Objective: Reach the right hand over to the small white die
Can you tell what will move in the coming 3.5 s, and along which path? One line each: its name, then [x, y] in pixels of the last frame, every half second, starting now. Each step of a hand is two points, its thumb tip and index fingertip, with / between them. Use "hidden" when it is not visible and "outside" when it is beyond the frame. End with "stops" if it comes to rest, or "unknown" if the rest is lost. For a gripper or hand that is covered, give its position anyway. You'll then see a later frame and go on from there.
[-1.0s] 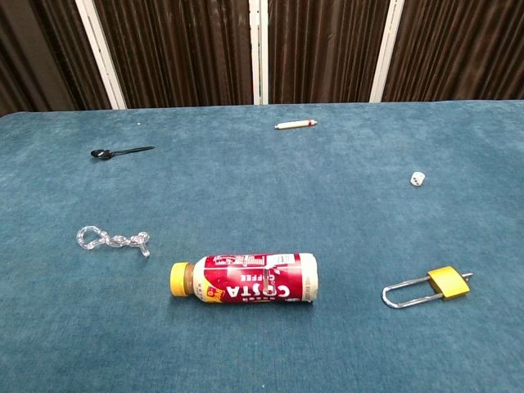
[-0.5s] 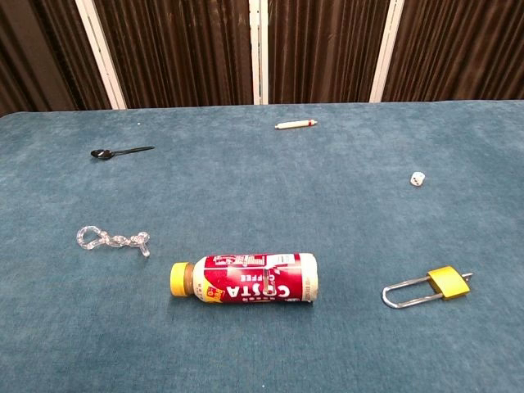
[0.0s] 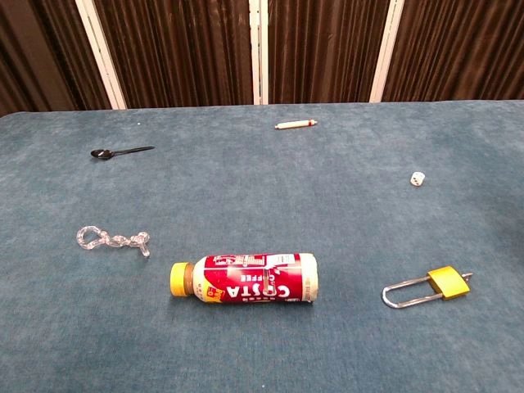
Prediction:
small white die: [418, 179] [418, 179] [418, 179] [418, 179] [417, 178] [414, 172] [405, 156] [377, 181]
right robot hand: outside [440, 155]/[427, 126] [423, 174]/[413, 149] [423, 183]/[418, 168] [420, 185]/[417, 171] [415, 174]/[413, 165] [414, 157]/[408, 141] [422, 171]/[404, 132]

